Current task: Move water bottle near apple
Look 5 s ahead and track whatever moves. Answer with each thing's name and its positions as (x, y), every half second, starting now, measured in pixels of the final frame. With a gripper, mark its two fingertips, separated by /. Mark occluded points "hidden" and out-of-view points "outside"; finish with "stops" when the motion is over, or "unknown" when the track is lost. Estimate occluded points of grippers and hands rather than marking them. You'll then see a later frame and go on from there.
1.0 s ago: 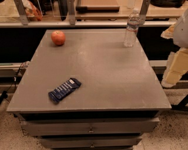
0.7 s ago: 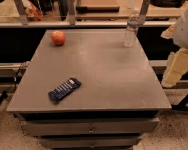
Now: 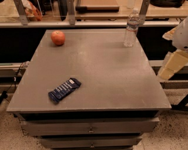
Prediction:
clear plastic water bottle: (132, 29) (132, 29) (132, 29) (132, 29) (132, 29) (130, 28) (125, 28) (122, 19) (120, 9) (114, 9) (97, 8)
robot gripper with yellow fingers: (159, 79)/(164, 37) (146, 64)/(160, 33) (137, 49)/(157, 27) (130, 39)/(152, 23) (124, 30)/(145, 19) (118, 28)/(135, 18) (116, 26)/(123, 21) (114, 17)/(120, 12) (113, 6)/(119, 2) (107, 5)/(113, 1) (91, 3)/(98, 0)

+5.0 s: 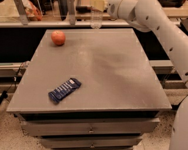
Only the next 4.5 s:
clear plastic water bottle: (97, 8) (87, 13) (77, 17) (72, 21) (70, 24) (70, 26) (72, 26) stops
robot gripper with yellow fingers: (91, 3)/(98, 0) (81, 7)/(87, 4) (70, 11)/(77, 7) (66, 15)/(72, 11) (64, 20)/(70, 16) (64, 22)/(70, 18) (65, 23)/(71, 18) (60, 26)/(74, 16) (64, 27)/(80, 16) (77, 25)/(94, 14)

